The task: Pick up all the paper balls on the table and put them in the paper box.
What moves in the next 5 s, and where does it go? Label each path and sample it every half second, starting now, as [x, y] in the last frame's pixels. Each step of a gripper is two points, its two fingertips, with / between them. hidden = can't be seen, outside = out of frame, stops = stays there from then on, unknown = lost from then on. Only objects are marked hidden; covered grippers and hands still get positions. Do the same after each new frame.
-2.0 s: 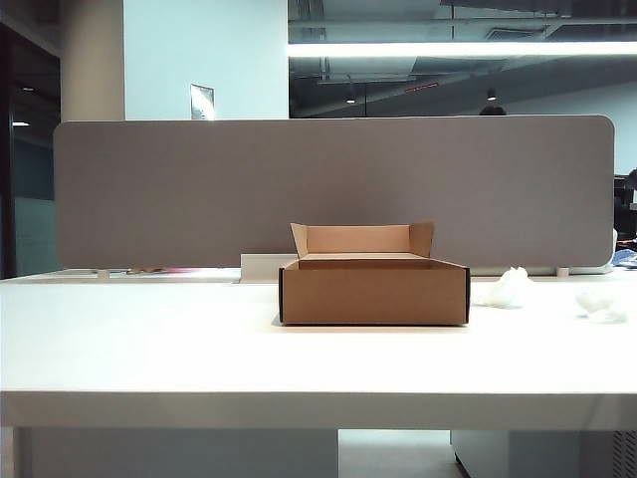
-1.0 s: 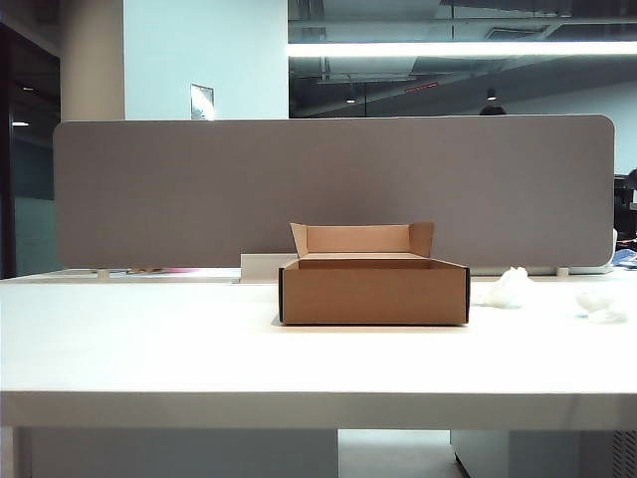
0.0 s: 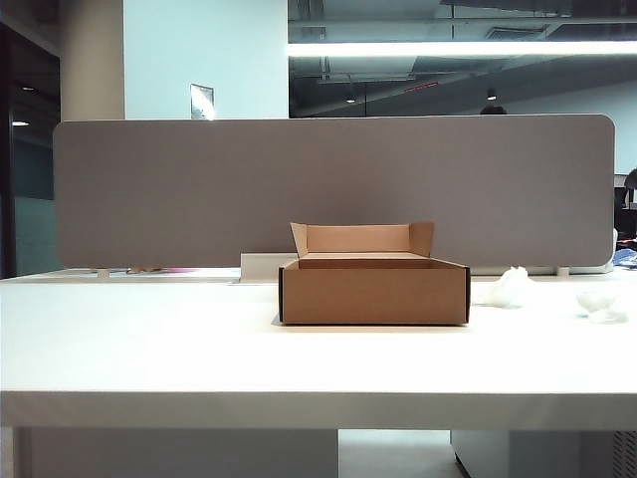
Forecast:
crumpled white paper ball: hidden hidden hidden hidden hidden hidden [482, 217] [414, 185] [393, 272] [388, 291] [388, 291]
robot's left gripper: outside outside [49, 64]/[49, 64] [151, 68]/[151, 68] [160, 89]/[160, 89] [160, 89]/[160, 89] [159, 90]/[159, 90] [159, 90]/[159, 90] [158, 92]/[158, 92] [158, 95]/[158, 95] [157, 98]/[157, 98]
robot's right gripper: outside outside outside outside outside outside [502, 241]/[513, 244] [402, 198]/[412, 200] [369, 216]/[423, 228] [476, 217]/[537, 217] [564, 260]/[634, 259]

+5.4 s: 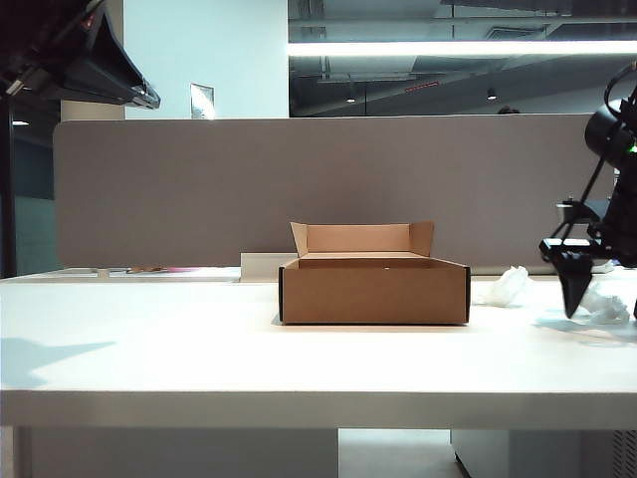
crumpled white paper ball: [602, 304] [539, 265] [429, 222] [421, 281] [422, 291] stops
crumpled white paper ball: [508, 289] [508, 289] [508, 289] [508, 289] [508, 289] [508, 287] [498, 256] [438, 183] [350, 249] hidden hidden
robot's left gripper: [155, 103]/[155, 103] [155, 106]/[155, 106] [152, 107]/[152, 107] [152, 108]/[152, 108] [161, 102]/[161, 102] [165, 99]/[165, 99] [165, 99]/[165, 99] [165, 100]/[165, 100] [165, 100]/[165, 100] [160, 109]/[160, 109] [148, 122]/[148, 122]
robot's right gripper: [574, 316]/outside [552, 284]/[555, 285] [431, 231]/[434, 232] [401, 200]/[453, 207] [479, 205]/[537, 205] [486, 274]/[544, 272] [513, 278]/[515, 278] [450, 167]/[451, 167] [342, 192]/[394, 208] [431, 153]/[433, 154] [580, 114]/[581, 115]

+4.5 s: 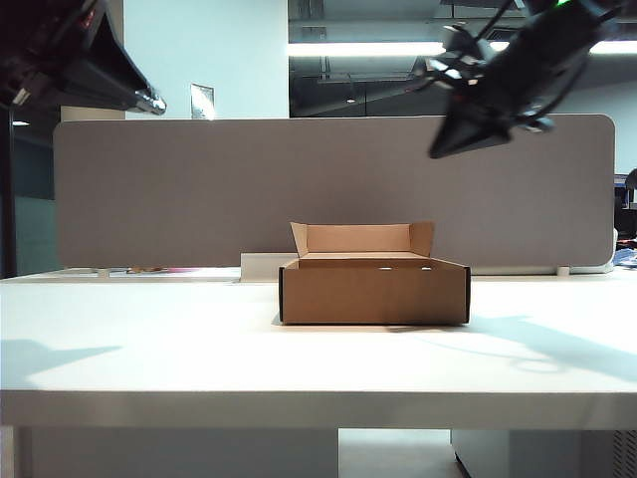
robot's left gripper: [160, 110]/[160, 110] [148, 122]/[148, 122] [146, 125]/[146, 125] [144, 131]/[144, 131] [140, 126]/[140, 126] [134, 124]/[134, 124] [131, 121]/[131, 121] [99, 129]/[99, 129] [6, 130]/[6, 130] outside outside
robot's right gripper: [433, 153]/[434, 154] [581, 114]/[582, 114] outside outside outside outside outside stops

